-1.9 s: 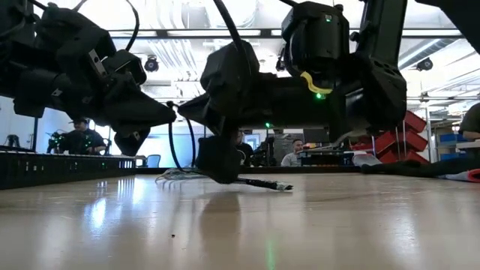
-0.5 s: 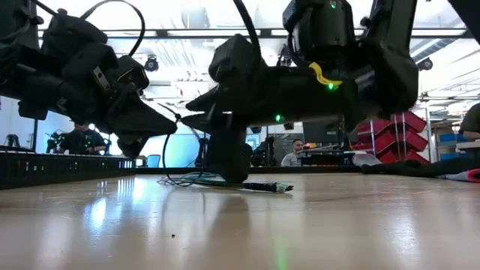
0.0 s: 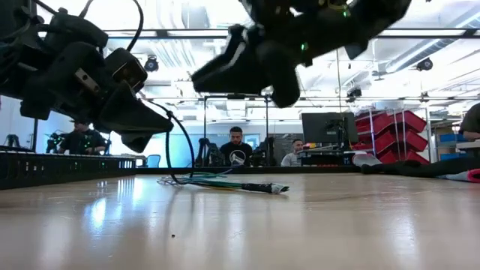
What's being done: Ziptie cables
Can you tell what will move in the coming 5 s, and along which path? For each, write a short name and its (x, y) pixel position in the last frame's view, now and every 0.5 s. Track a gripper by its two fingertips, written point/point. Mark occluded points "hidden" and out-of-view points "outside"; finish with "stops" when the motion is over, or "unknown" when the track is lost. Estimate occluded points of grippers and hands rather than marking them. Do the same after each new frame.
multicolored cable bundle: (203, 172) (196, 173) (195, 175) (195, 176) (194, 177) (197, 176) (195, 173) (201, 171) (201, 171) (195, 172) (192, 173)
black zip tie: (163, 110) (177, 113) (170, 115) (165, 117) (165, 120) (163, 119) (171, 117) (173, 114) (181, 116) (188, 120) (189, 121)
left gripper: (173, 128)/(173, 124) (184, 127)/(184, 121) (180, 130)/(179, 121) (177, 132)/(174, 121) (174, 133)/(170, 117) (154, 112)/(151, 101) (156, 92)/(158, 86) (193, 138)/(194, 133) (191, 163)/(192, 158) (177, 184)/(180, 179) (181, 182)/(185, 177)
right gripper: (196, 90)/(191, 77) (188, 111)/(181, 97) (180, 120)/(174, 108) (172, 128)/(168, 118) (171, 131)/(168, 123) (173, 127)/(169, 120) (180, 127)/(177, 121) (180, 121)/(178, 117) (188, 123)/(186, 119) (196, 127)/(194, 124) (197, 128)/(194, 124)

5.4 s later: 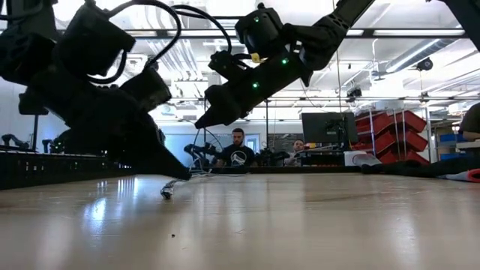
multicolored cable bundle: (192, 173) (177, 181) stops
black zip tie: (189, 121) (190, 123) (196, 127) (202, 133) (205, 138) (209, 143) stops
left gripper: (188, 179)/(191, 175) (167, 184)/(173, 178) (168, 190)/(174, 183) (175, 180)/(180, 173) (179, 141)/(182, 135) (183, 103)/(185, 98) (193, 114)/(195, 110) (193, 127)/(195, 122) (190, 136)/(193, 131) (189, 140)/(192, 134) (201, 144)/(204, 137)
right gripper: (197, 128)/(194, 124) (198, 129)/(195, 125) (204, 133)/(201, 130) (210, 138)/(207, 134) (212, 143)/(209, 139) (213, 147)/(210, 143) stops

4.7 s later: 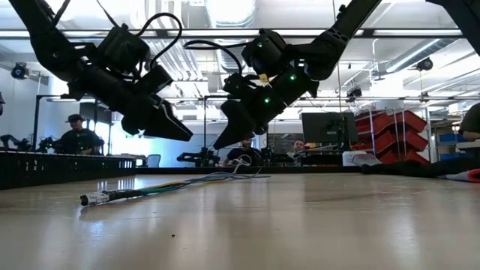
left gripper: (188, 141)/(192, 134) (210, 146)/(212, 139) (214, 154)/(215, 148) (214, 153)/(215, 149) (206, 152)/(208, 149) (181, 140)/(183, 136) (205, 137)/(207, 134) (216, 158)/(219, 153) (217, 161)/(220, 157) (193, 134)/(195, 131) (179, 114)/(180, 111)
right gripper: (215, 149)/(213, 146) (216, 149)/(213, 146) (216, 149)/(213, 146) (217, 150)/(214, 146) (219, 152)/(216, 149) (222, 156)/(219, 152) (221, 156)/(218, 152) (221, 156)/(218, 152) (222, 156)/(219, 152) (225, 161)/(222, 157) (227, 164)/(224, 160)

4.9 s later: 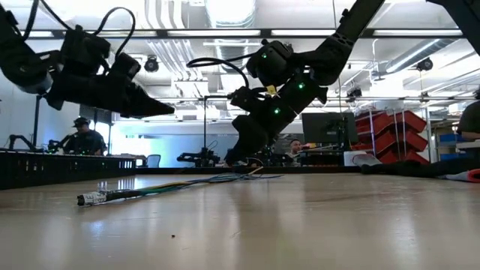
left gripper: (173, 113)/(175, 110) (201, 125)/(202, 121) (222, 152)/(223, 148) (219, 164)/(221, 160) (219, 167)/(221, 161) (213, 167)/(215, 164) (186, 168)/(188, 166) (156, 167)/(159, 163) (156, 153)/(158, 149) (170, 138)/(171, 135) (186, 143)/(188, 140)

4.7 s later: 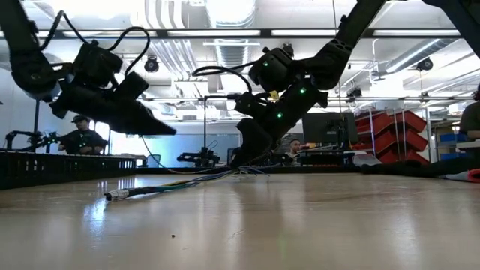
left gripper: (175, 134)/(176, 131) (194, 149)/(196, 146) (213, 164)/(215, 160) (226, 176)/(228, 172) (217, 177)/(220, 173) (232, 174)/(234, 170) (240, 175)/(243, 170) (242, 175)/(244, 171) (241, 175)/(243, 171) (239, 176)/(242, 173) (237, 177)/(239, 174)
right gripper: (233, 169)/(229, 165) (233, 170)/(230, 167) (234, 172)/(231, 168) (236, 174)/(233, 170) (241, 176)/(239, 173) (241, 176)/(239, 173) (242, 176)/(239, 173) (242, 176)/(239, 173) (242, 176)/(239, 172) (244, 175)/(241, 171) (247, 177)/(244, 173)

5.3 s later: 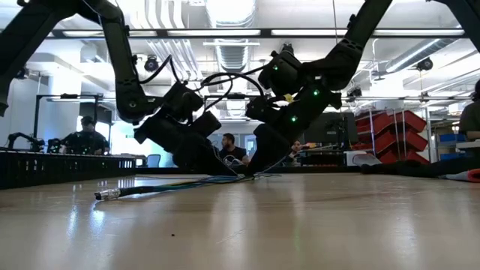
left gripper: (235, 178)/(238, 175) (240, 177)/(243, 173) (240, 177)/(242, 173) (235, 178)/(238, 175) (230, 177)/(233, 174) (227, 177)/(230, 174) (232, 179)/(235, 176) (228, 179)/(231, 176) (223, 178)/(227, 175) (226, 179)/(229, 176) (253, 176)/(257, 172)
right gripper: (247, 177)/(245, 173) (247, 177)/(245, 173) (247, 177)/(245, 173) (247, 176)/(245, 172) (247, 171)/(244, 167) (245, 170)/(242, 166) (244, 170)/(241, 167) (245, 170)/(242, 167) (246, 170)/(243, 167) (244, 169)/(241, 165) (256, 175)/(253, 159)

